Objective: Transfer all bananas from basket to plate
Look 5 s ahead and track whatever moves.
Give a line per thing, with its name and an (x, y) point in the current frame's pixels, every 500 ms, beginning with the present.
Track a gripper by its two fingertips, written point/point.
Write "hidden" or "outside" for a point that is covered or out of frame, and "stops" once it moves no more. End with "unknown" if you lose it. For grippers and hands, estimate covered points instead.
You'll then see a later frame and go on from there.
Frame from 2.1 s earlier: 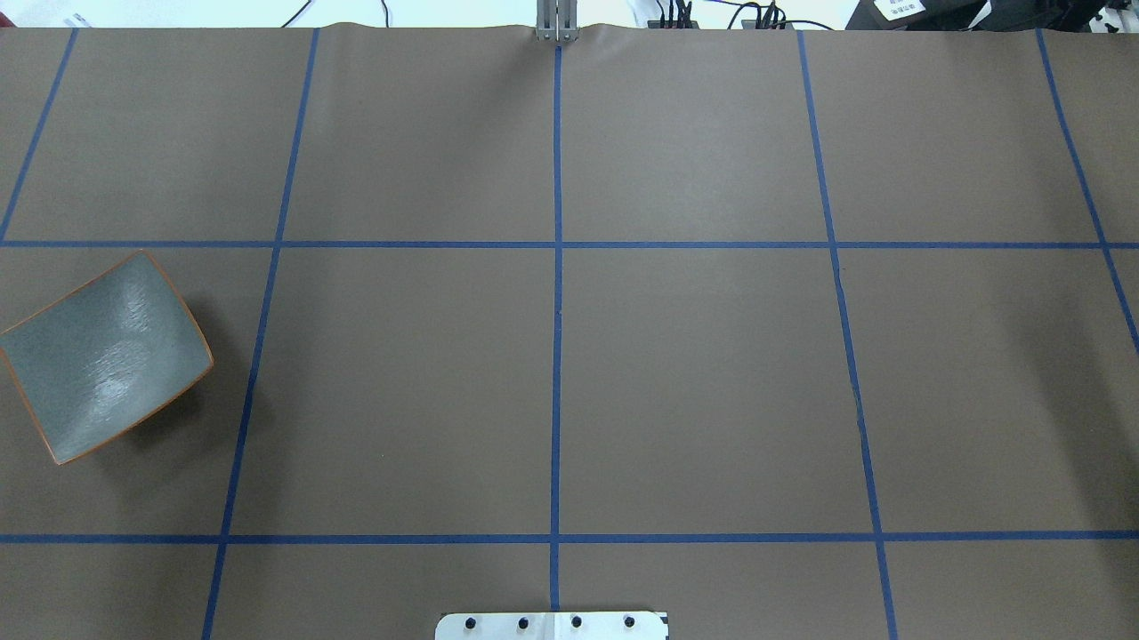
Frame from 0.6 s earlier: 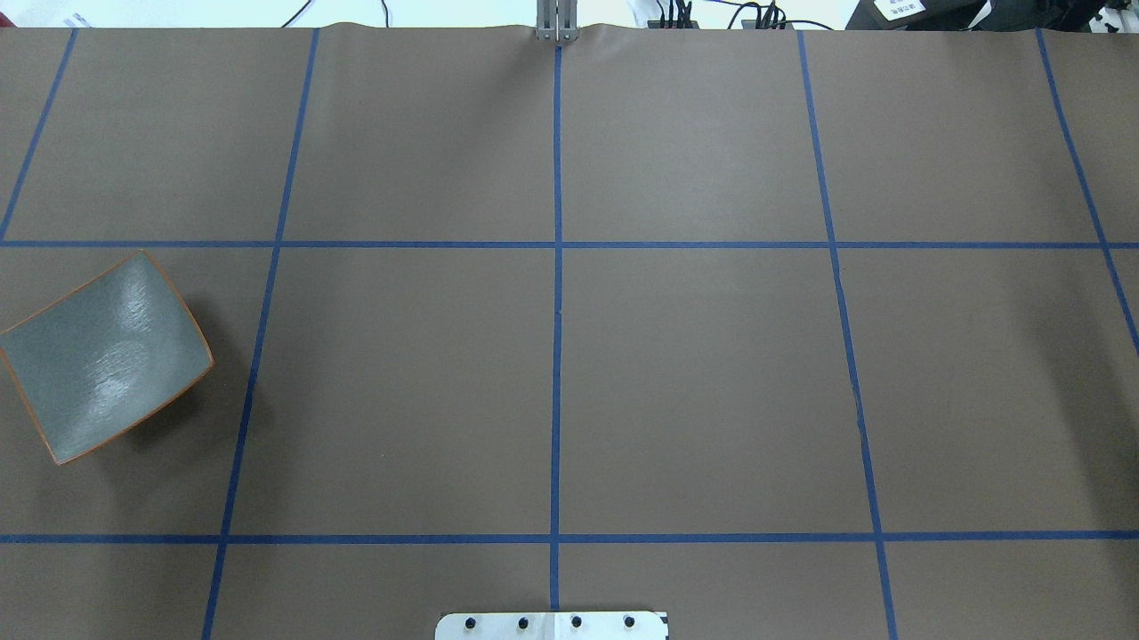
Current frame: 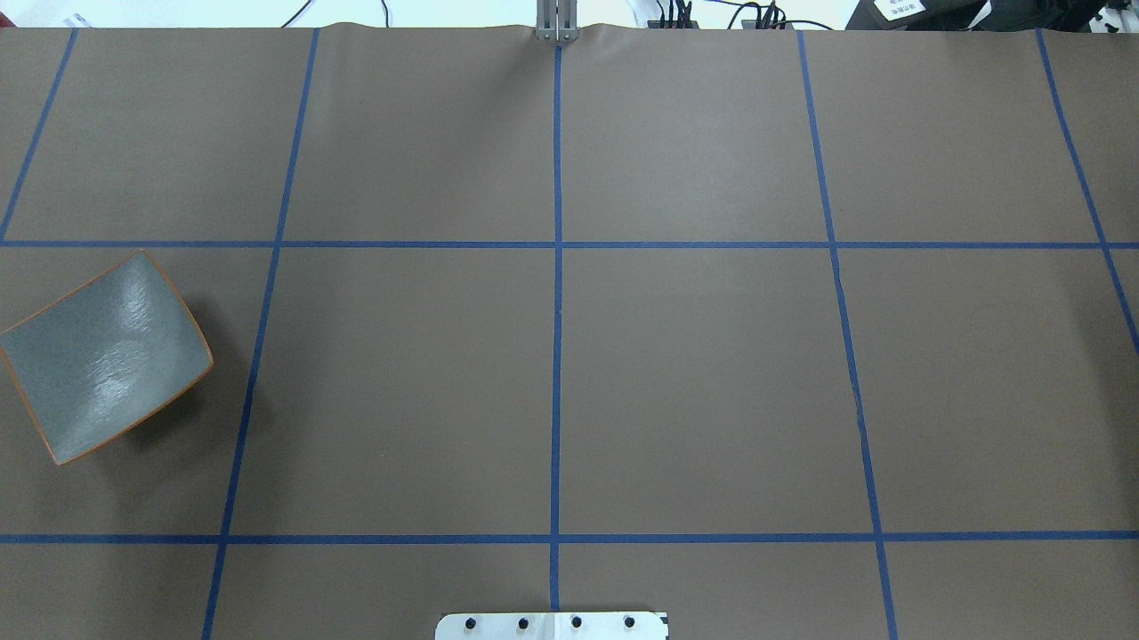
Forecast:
slender yellow banana: hidden hidden hidden hidden hidden hidden (1098, 173) (968, 160) (752, 157) (598, 195) (521, 236)
robot's left gripper: outside outside outside outside outside outside outside (42, 125)/(84, 155) (237, 147)/(281, 137) (368, 193)/(417, 149) (449, 237)/(497, 184)
robot's right gripper: outside outside outside outside outside outside outside (954, 171)/(978, 172) (734, 162)/(760, 172) (581, 200)/(609, 213) (505, 241)/(537, 252)

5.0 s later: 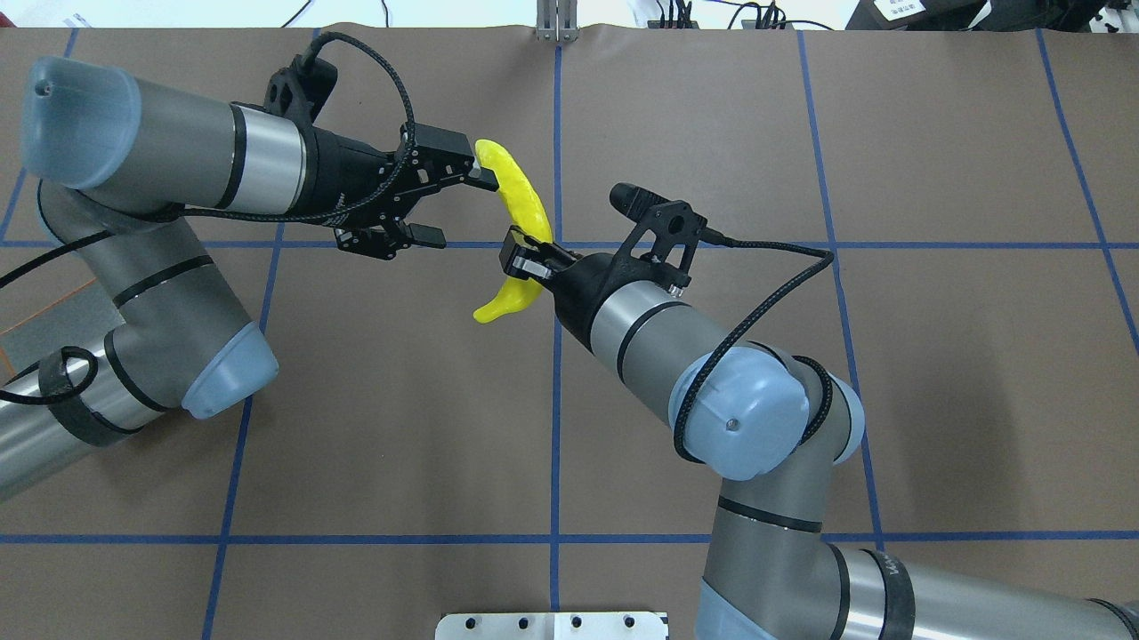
slender yellow banana: (523, 231) (497, 280) (489, 290) (484, 293) (477, 294) (431, 302) (309, 339) (219, 353) (156, 351) (122, 350) (122, 349)
robot's left gripper: (445, 235)/(493, 183) (458, 236)/(504, 181) (473, 225)/(505, 189) (484, 225)/(505, 201) (483, 223)/(503, 199) (444, 226)/(463, 203) (319, 268)/(339, 250) (209, 305)/(232, 293) (150, 294)/(174, 287) (136, 292)/(162, 286) (103, 264)/(150, 252)
robot's right gripper: (509, 237)/(541, 248) (480, 278)/(513, 287) (471, 288)/(505, 297) (457, 281)/(505, 295) (456, 269)/(531, 291) (575, 222)/(640, 245) (743, 183)/(810, 197) (942, 199)/(1010, 192) (1084, 221)/outside outside outside

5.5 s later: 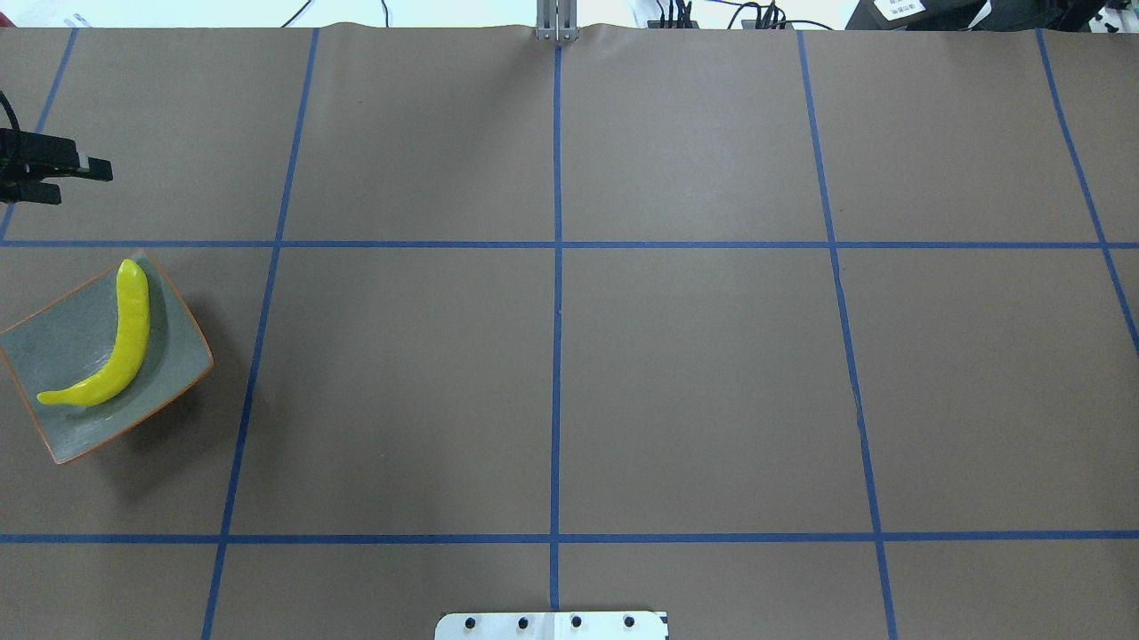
robot's left gripper: (62, 196)/(110, 175) (64, 185)/(111, 165) (64, 183)/(111, 163) (64, 182)/(111, 162) (64, 182)/(111, 163) (64, 183)/(111, 164) (65, 183)/(112, 164) (65, 186)/(112, 166) (67, 190)/(115, 170) (72, 195)/(120, 176) (89, 183)/(135, 164)

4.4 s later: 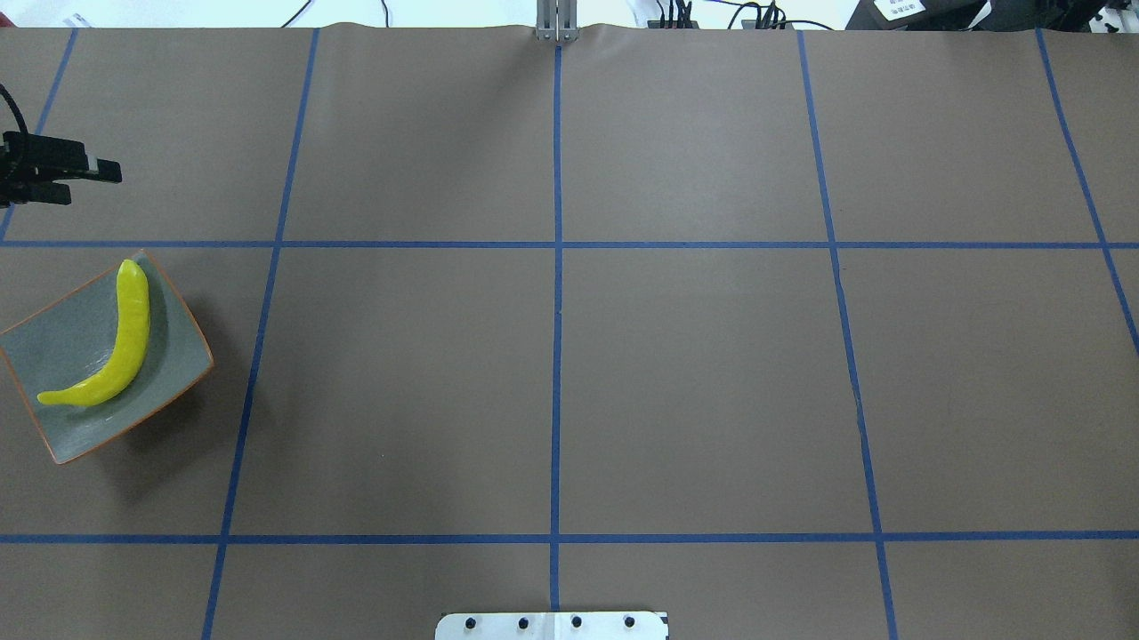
large dark-tipped yellow banana: hidden hidden hidden (1094, 112) (993, 94) (818, 105) (708, 150) (634, 176) (601, 187) (588, 199) (582, 203)
robot's left gripper: (71, 194)/(119, 175) (81, 190)/(128, 171) (132, 162)/(178, 146) (287, 165)/(333, 155) (399, 169)/(447, 151) (453, 176)/(504, 157) (486, 205)/(536, 191) (505, 231)/(554, 220) (520, 252)/(568, 244) (521, 253)/(569, 246) (534, 251)/(569, 246)
robot's right gripper: outside outside outside outside (1047, 37)/(1069, 58) (861, 56)/(883, 85) (738, 100)/(762, 129) (674, 121)/(701, 151) (634, 136)/(662, 165) (620, 149)/(649, 178) (611, 156)/(640, 185)

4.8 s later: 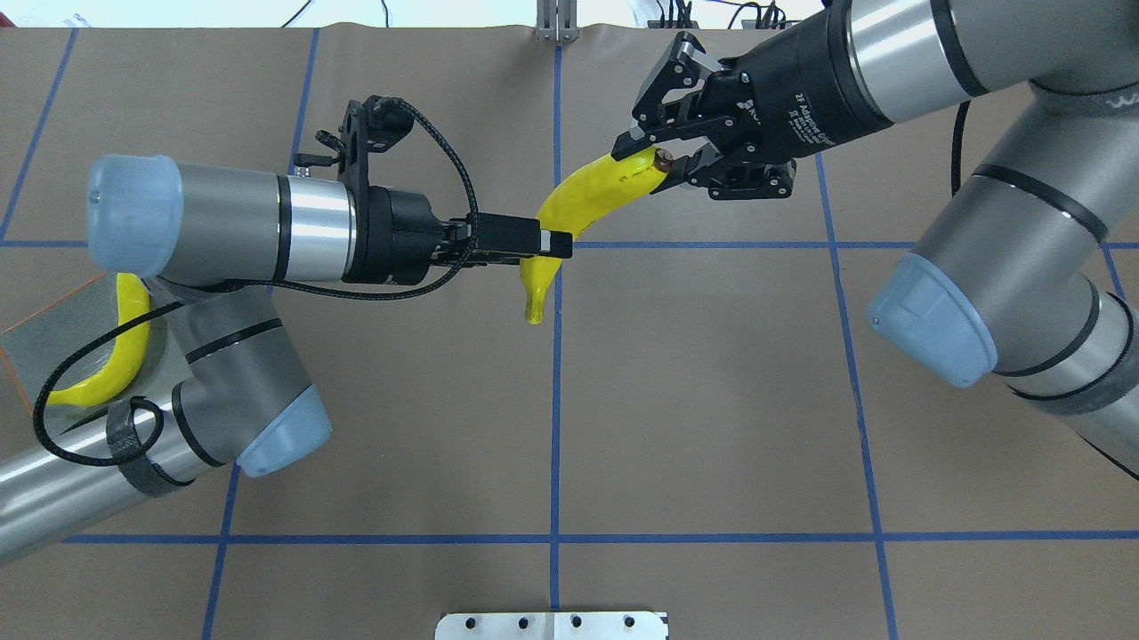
slender yellow banana: (121, 348) (121, 348) (121, 348) (121, 348) (121, 348) (121, 348) (121, 348) (125, 334) (135, 327) (132, 317) (130, 315)
large dark-tipped yellow banana: (582, 204) (582, 201) (594, 240) (594, 274) (520, 276) (378, 287) (207, 337) (128, 378) (129, 368) (128, 360) (127, 359)
robot's left gripper: (525, 252)/(569, 245) (542, 242)/(569, 238) (538, 242)/(558, 239) (524, 249)/(544, 246) (472, 262)/(490, 259) (314, 259)/(330, 255) (151, 328)/(165, 324) (72, 373)/(83, 370) (75, 370)/(89, 366) (67, 362)/(91, 355) outside/(15, 288)
robot's right gripper: (616, 154)/(645, 182) (603, 157)/(632, 185) (590, 127)/(652, 179) (632, 88)/(700, 152) (759, 57)/(816, 122) (919, 115)/(979, 149) (1061, 179)/(1127, 187) outside outside stops

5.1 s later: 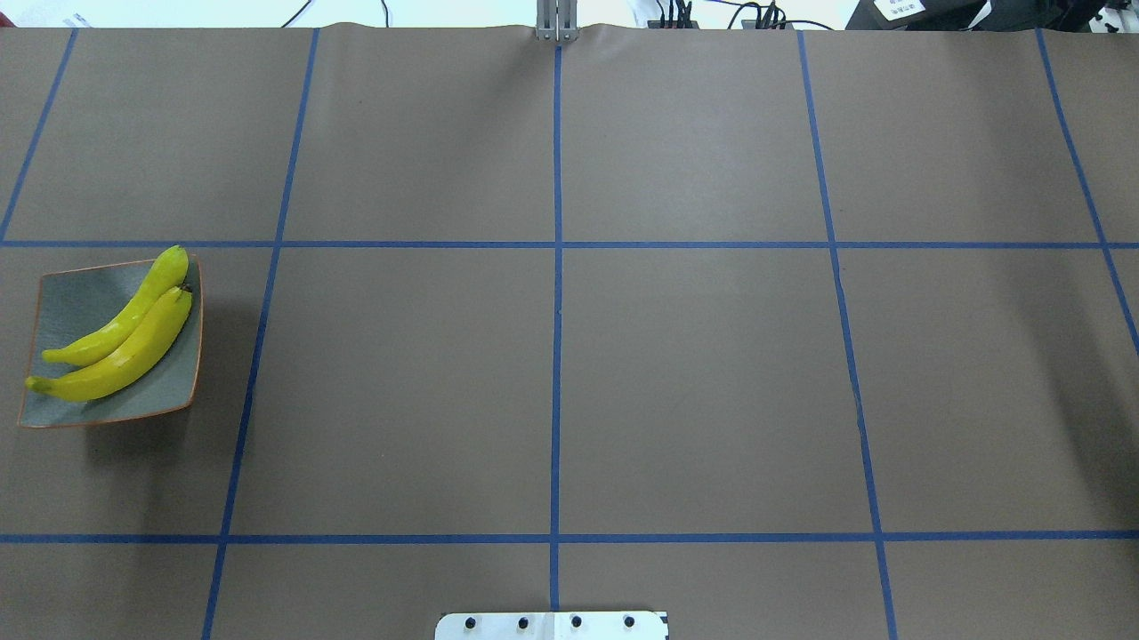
robot's left gripper: outside outside outside outside outside outside outside outside outside outside/(12, 144) (113, 101)/(134, 76)

